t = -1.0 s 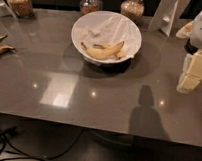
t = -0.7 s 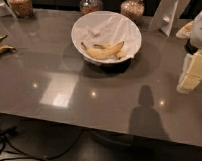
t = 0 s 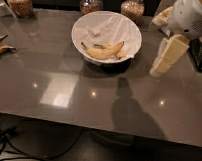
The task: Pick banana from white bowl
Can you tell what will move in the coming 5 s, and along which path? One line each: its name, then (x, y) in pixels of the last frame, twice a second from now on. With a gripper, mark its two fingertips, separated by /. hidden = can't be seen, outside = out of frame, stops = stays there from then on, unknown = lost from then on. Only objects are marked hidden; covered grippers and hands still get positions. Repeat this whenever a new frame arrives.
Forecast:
robot gripper: (154, 74)/(154, 21) (138, 67)/(139, 16) (126, 60)/(128, 16) (117, 53)/(119, 19) (109, 44)/(110, 27) (106, 49)/(106, 34) (104, 53)/(104, 38) (104, 54)/(104, 41) (105, 56)/(104, 43) (106, 57)/(106, 45) (108, 57)/(107, 47)

